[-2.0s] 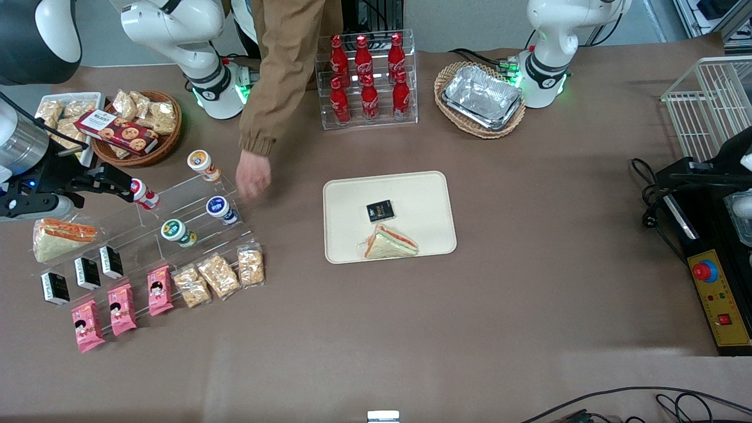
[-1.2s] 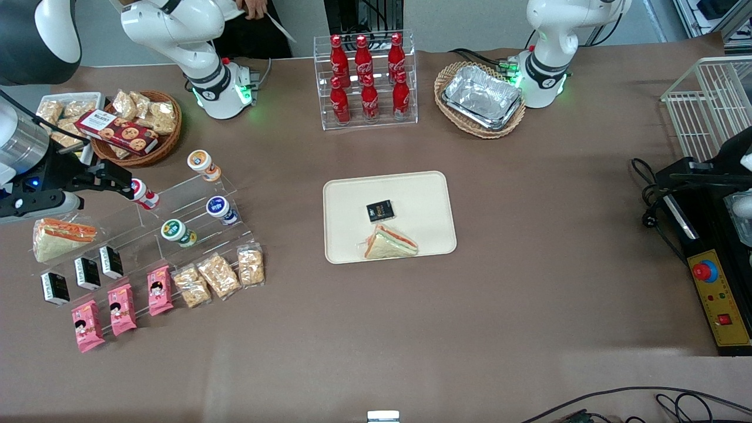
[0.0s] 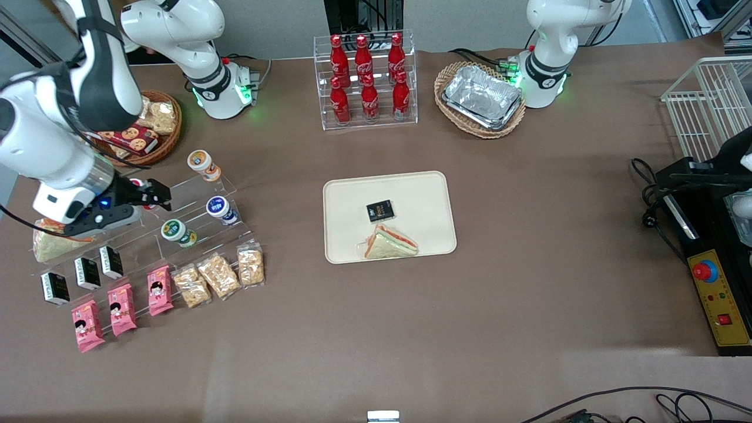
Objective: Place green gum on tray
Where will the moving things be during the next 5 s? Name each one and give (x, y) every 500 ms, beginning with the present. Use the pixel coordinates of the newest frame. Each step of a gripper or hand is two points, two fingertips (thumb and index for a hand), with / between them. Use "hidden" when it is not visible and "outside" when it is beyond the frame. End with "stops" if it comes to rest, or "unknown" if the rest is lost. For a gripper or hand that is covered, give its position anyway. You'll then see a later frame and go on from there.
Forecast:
gripper: (132, 221)/(169, 208) (154, 228)/(188, 217) (166, 229)/(199, 218) (166, 232)/(199, 221) (161, 229)/(194, 218) (129, 207)/(166, 194) (104, 190)/(145, 176) (129, 217)/(166, 204) (150, 230)/(185, 219) (150, 236)/(183, 227) (156, 234)/(189, 225)

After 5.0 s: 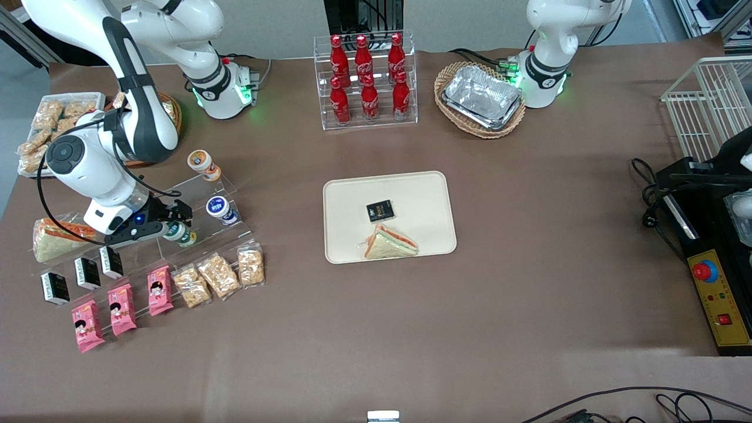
green-lidded gum bottle: (177, 233) (177, 233) (177, 233) (176, 235) (147, 221) (122, 196) (180, 192) (242, 190) (303, 187) (336, 195) (340, 197)
human hand: outside outside outside outside outside outside outside outside (22, 47)/(32, 56) (13, 66)/(22, 80) (15, 67)/(25, 81)
gripper: (156, 234)/(189, 225) (159, 237)/(191, 228) (168, 237)/(188, 231) (166, 238)/(186, 233) (136, 223)/(158, 216) (110, 196)/(135, 190) (177, 176)/(202, 173) (251, 159)/(276, 162) (295, 180)/(315, 186) (327, 188)/(344, 194) (335, 195)/(351, 201)

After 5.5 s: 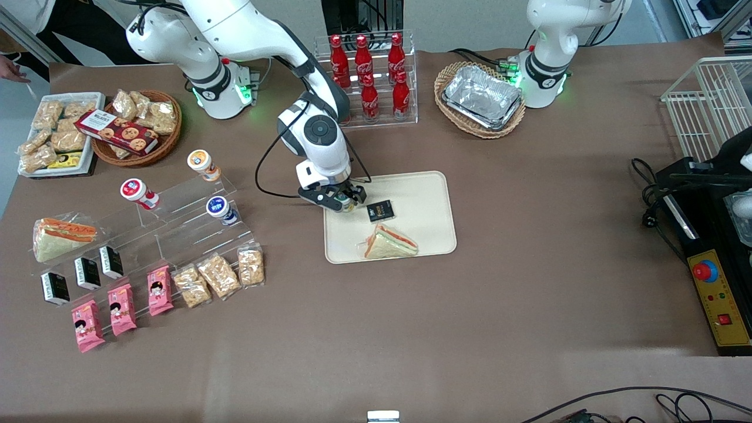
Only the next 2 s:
gripper: (332, 192)/(358, 202) (332, 193)/(359, 204) (319, 176)/(351, 186) (288, 159)/(328, 166) (191, 188)/(234, 189)

